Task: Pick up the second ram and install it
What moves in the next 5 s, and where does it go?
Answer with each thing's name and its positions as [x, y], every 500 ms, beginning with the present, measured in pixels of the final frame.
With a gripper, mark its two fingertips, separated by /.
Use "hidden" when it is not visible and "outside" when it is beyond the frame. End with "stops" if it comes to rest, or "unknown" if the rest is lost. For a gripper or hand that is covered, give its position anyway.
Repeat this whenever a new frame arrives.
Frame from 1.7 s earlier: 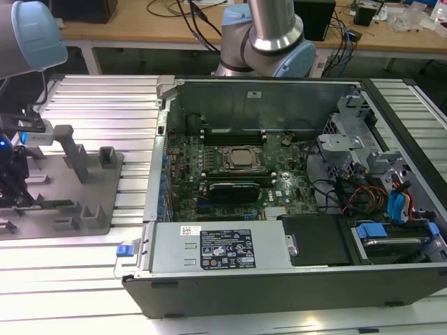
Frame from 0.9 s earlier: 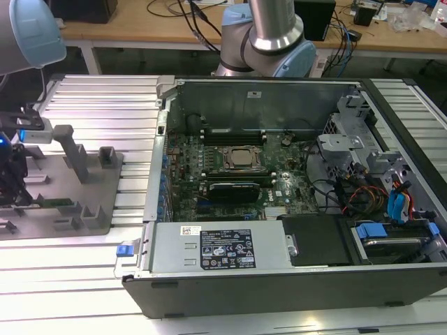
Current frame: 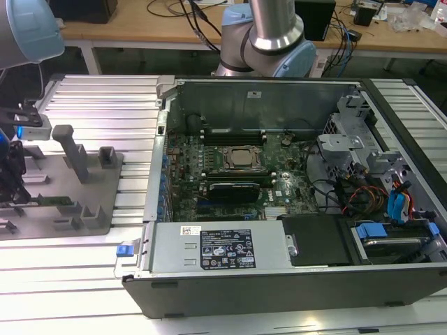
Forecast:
green RAM stick: [35, 202] [33, 201] [32, 200] [31, 198] [30, 197] [29, 195] [28, 194] [27, 193] [26, 191] [25, 190] [24, 188]
gripper: [25, 211]/[25, 211] [24, 210]/[24, 210] [23, 209]/[23, 209] [21, 208]/[21, 208] [20, 206]/[20, 206] [20, 205]/[20, 205] [18, 204]/[18, 204] [18, 203]/[18, 203] [18, 203]/[18, 203] [17, 202]/[17, 202] [15, 199]/[15, 199]

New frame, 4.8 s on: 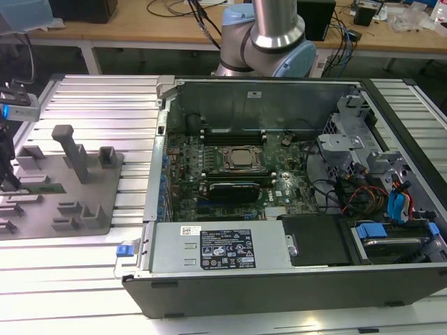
green RAM stick: [24, 189] [23, 186] [21, 183] [19, 180] [16, 177] [13, 172] [10, 166] [8, 154] [6, 142] [4, 127] [3, 117]
gripper: [15, 200]/[15, 200] [13, 195]/[13, 195] [11, 193]/[11, 193] [9, 190]/[9, 190] [7, 188]/[7, 188] [3, 183]/[3, 183] outside outside outside outside outside

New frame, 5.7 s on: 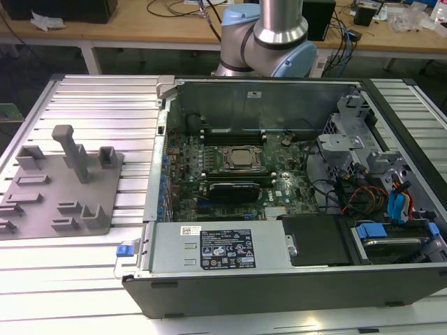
green RAM stick: [2, 113] [3, 113] [4, 113] [5, 113] [7, 113] [11, 113] [16, 114] [21, 114] [40, 114] [60, 114] [74, 114]
gripper: outside outside outside outside outside outside outside [7, 127]/[7, 127] [30, 127]/[30, 127] [52, 126]/[52, 126] [68, 126]/[68, 126]

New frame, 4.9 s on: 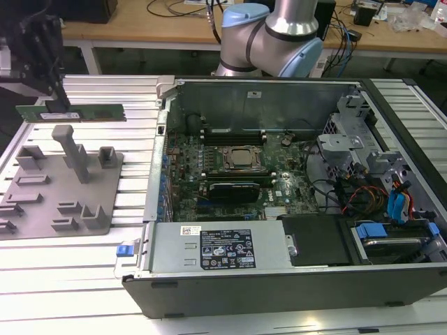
green RAM stick: [71, 114] [86, 114] [98, 114] [108, 114] [125, 114] [148, 114] [170, 114] [183, 114] [197, 114] [209, 114] [217, 114]
gripper: [64, 126]/[64, 126] [81, 126]/[81, 126] [91, 126]/[91, 126] [101, 126]/[101, 126] [114, 126]/[114, 126] [137, 125]/[137, 125] [165, 125]/[165, 125] [186, 125]/[186, 125] [193, 125]/[193, 125] [198, 125]/[198, 125] [204, 125]/[204, 125]

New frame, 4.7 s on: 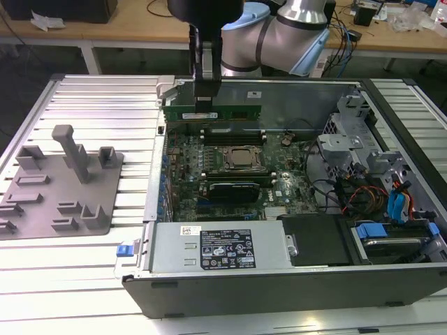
green RAM stick: [212, 114] [220, 114] [229, 114] [240, 114] [243, 116] [245, 118] [247, 120] [247, 123] [246, 126] [245, 130] [244, 133]
gripper: [201, 125]/[201, 125] [206, 125]/[206, 125] [221, 124]/[221, 124] [230, 124]/[230, 124] [240, 126]/[240, 126] [238, 124]/[238, 124] [237, 127]/[237, 127] [236, 131]/[236, 131] [236, 133]/[236, 133] [235, 137]/[235, 137] [234, 141]/[234, 141]

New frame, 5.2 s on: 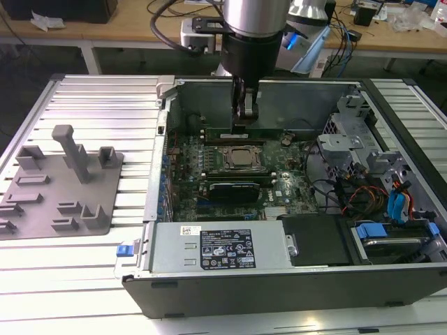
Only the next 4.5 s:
green RAM stick: [244, 135] [243, 140] [243, 141] [243, 143] [242, 146] [242, 147] [242, 147] [241, 148] stops
gripper: [234, 142]/[234, 142] [233, 148]/[233, 148] [233, 149]/[233, 149] [233, 150]/[233, 150] [232, 153]/[232, 153] [231, 155]/[231, 155] stops

